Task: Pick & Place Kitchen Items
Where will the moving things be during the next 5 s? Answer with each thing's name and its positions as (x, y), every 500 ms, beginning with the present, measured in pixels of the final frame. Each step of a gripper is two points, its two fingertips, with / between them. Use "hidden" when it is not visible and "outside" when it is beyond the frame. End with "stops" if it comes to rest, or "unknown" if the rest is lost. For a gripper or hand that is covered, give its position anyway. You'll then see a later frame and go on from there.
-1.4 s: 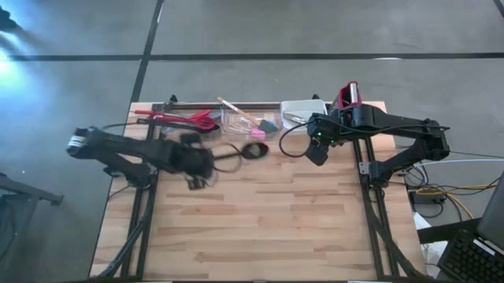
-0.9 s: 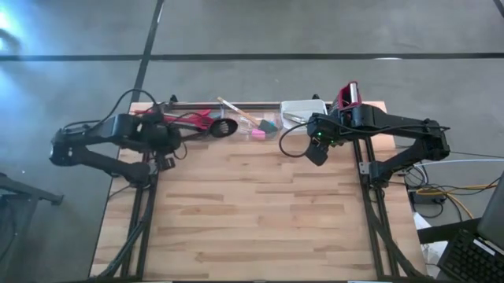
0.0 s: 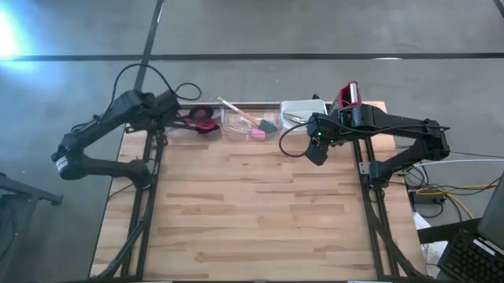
robot's left gripper: (156, 121)/(157, 126) (165, 123)/(165, 127) (166, 122)/(166, 126) (159, 112)/(161, 124) (178, 101)/(182, 112) (141, 98)/(146, 106) (166, 126)/(166, 131) (186, 131)/(186, 133) (208, 153)/(208, 155) (214, 178)/(213, 181) (216, 181)/(216, 183)
robot's right gripper: (312, 145)/(319, 135) (312, 143)/(319, 134) (311, 142)/(318, 132) (310, 141)/(317, 131) (309, 141)/(315, 131) (308, 141)/(315, 131) (290, 144)/(296, 134) (274, 159)/(274, 158) (266, 179)/(266, 179) (269, 191)/(269, 191) (271, 196)/(271, 196)

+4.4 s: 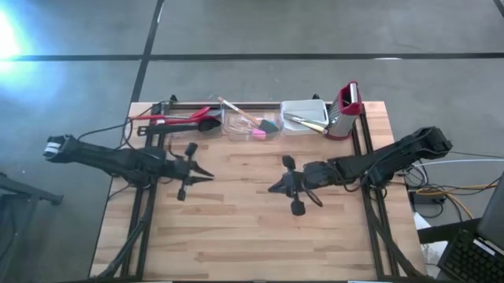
robot's left gripper: (214, 175)/(213, 178) (216, 181)/(215, 183) (215, 181)/(214, 182) (202, 181)/(201, 183) (198, 178)/(197, 180) stops
robot's right gripper: (268, 190)/(268, 190) (271, 195)/(271, 195) (274, 196)/(274, 196) (298, 189)/(298, 189) (312, 190)/(312, 190) (317, 179)/(317, 178) (319, 165)/(319, 165) stops

